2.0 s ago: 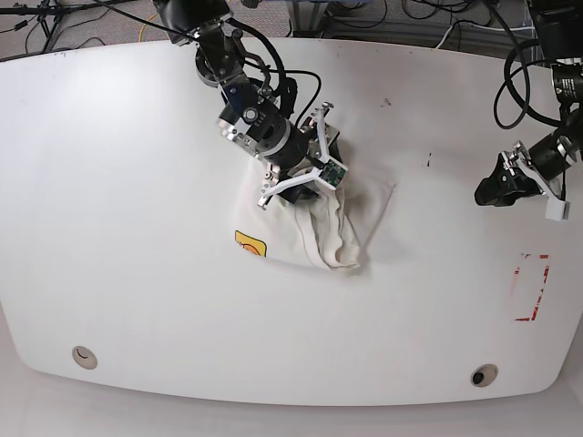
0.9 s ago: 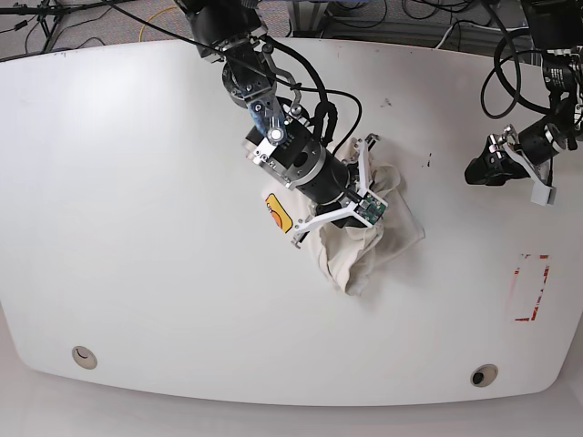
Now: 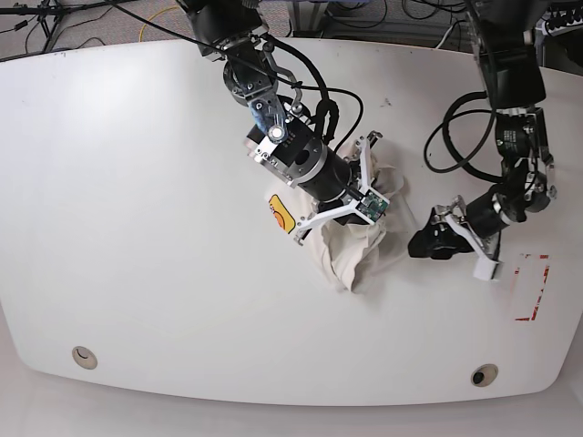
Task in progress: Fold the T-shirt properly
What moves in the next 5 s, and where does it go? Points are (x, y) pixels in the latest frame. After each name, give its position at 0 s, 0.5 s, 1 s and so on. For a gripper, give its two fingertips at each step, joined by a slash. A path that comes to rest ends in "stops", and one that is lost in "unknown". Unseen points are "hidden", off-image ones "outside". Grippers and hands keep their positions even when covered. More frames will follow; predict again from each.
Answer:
white T-shirt with yellow print: (344, 216) (342, 218) (340, 218) (336, 208) (332, 198) (333, 195) (342, 190) (350, 189) (353, 190) (356, 194) (357, 195)
robot's left gripper: (438, 264)/(421, 262) (404, 248)/(384, 246) (397, 243)/(390, 243) (391, 222)/(384, 221) (392, 209)/(385, 207) (393, 209)/(385, 207) (406, 206)/(396, 203) (451, 233)/(430, 229) (506, 233)/(489, 231) (516, 224)/(499, 222) (509, 219)/(492, 216)
robot's right gripper: (375, 224)/(374, 226) (376, 225)/(374, 227) (378, 228)/(376, 231) (393, 223)/(384, 236) (395, 227)/(382, 247) (390, 240)/(390, 240) (402, 253)/(382, 283) (372, 276)/(331, 304) (372, 275)/(338, 289) (362, 251)/(340, 259) (362, 259)/(358, 260)

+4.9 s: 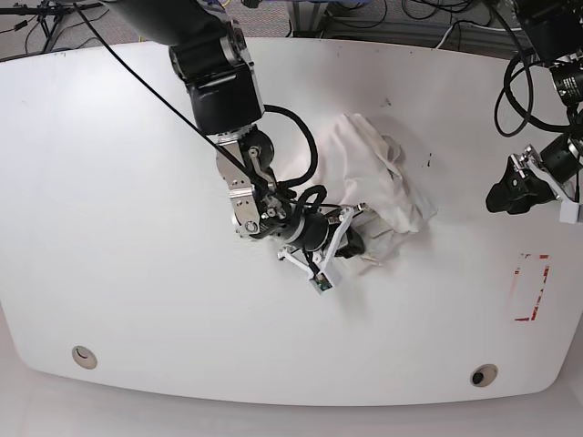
white T-shirt with yellow print: (356, 193) (361, 201) (363, 204) (363, 204) (363, 204) (364, 209) (364, 211) (364, 211) (364, 211) (363, 216) (383, 219)
robot's left gripper: (512, 219)/(495, 217) (501, 213)/(483, 210) (476, 208)/(458, 203) (482, 214)/(464, 209) (509, 226)/(490, 222) (509, 224)/(490, 220) (499, 222)/(480, 217) (418, 235)/(395, 221) (368, 202)/(349, 191) (390, 203)/(373, 196) (427, 212)/(411, 203)
robot's right gripper: (357, 253)/(354, 254) (363, 273)/(360, 275) (383, 277)/(344, 298) (359, 241)/(327, 264) (376, 183)/(365, 193) (405, 182)/(395, 190) (422, 207)/(411, 219) (342, 262)/(330, 271) (317, 261)/(306, 267) (308, 233)/(297, 238) (314, 187)/(303, 193)

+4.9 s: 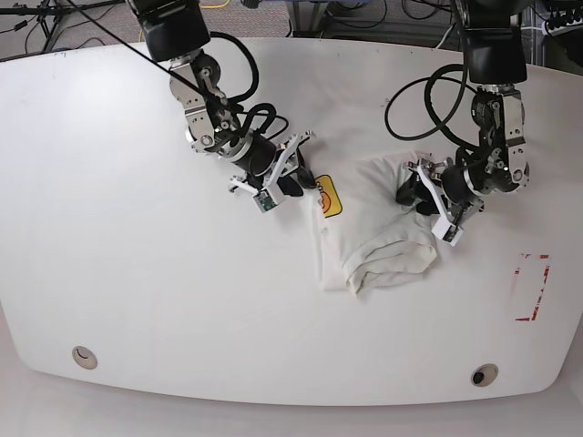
white T-shirt with yellow print: (375, 221) (414, 209) (418, 209) (422, 206) (448, 193) (448, 193) (450, 194) (477, 191) (541, 161) (567, 150) (567, 151)
robot's left gripper: (421, 213)/(405, 205) (467, 222)/(449, 211) (421, 278)/(384, 260) (413, 230)/(383, 218) (435, 220)/(405, 208) (469, 235)/(437, 225) (468, 214)/(439, 207) (498, 210)/(472, 204) (577, 174)/(551, 169) outside/(560, 179) (520, 246)/(494, 235)
robot's right gripper: (312, 192)/(301, 198) (313, 204)/(300, 212) (301, 214)/(288, 223) (287, 215)/(274, 223) (284, 214)/(271, 221) (285, 214)/(272, 221) (285, 213)/(272, 221) (285, 213)/(272, 221) (286, 209)/(273, 216) (286, 195)/(273, 202) (248, 187)/(235, 195)

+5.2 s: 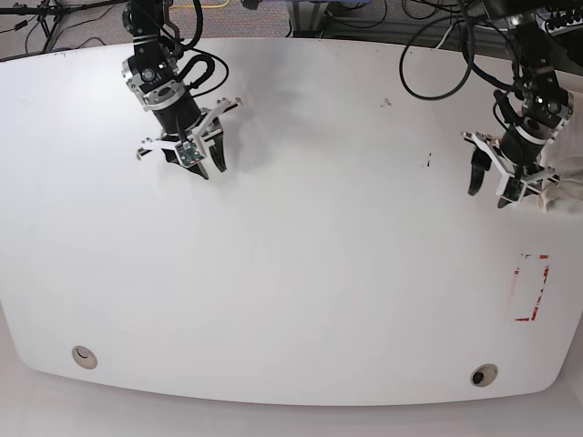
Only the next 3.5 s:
robot's left gripper: (501, 214)/(476, 203) (460, 119)/(435, 107) (437, 16)/(413, 7) outside outside outside outside (415, 5)/(396, 2)
robot's right gripper: (225, 176)/(212, 183) (200, 104)/(187, 109) (221, 22)/(208, 27) outside outside outside outside outside

